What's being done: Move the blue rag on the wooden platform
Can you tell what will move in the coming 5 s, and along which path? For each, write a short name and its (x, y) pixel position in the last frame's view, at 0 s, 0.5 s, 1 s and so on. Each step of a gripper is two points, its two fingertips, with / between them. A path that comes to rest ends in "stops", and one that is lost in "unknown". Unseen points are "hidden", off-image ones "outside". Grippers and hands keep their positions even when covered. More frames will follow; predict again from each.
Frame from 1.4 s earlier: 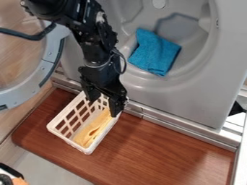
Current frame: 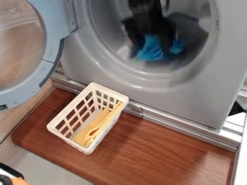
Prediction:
blue rag: (156, 46) (155, 55) (155, 55) (157, 61) (158, 65) (158, 65) (158, 65) (158, 65) (158, 65) (158, 84) (159, 115)
black robot gripper: (140, 49)/(167, 54) (133, 35)/(159, 38) (132, 31)/(159, 34) (131, 58)/(157, 63) (133, 98)/(160, 105) (131, 92)/(158, 99) (131, 78)/(157, 83) (133, 76)/(151, 80) (135, 74)/(145, 76) (137, 90)/(143, 92) (139, 117)/(144, 119)

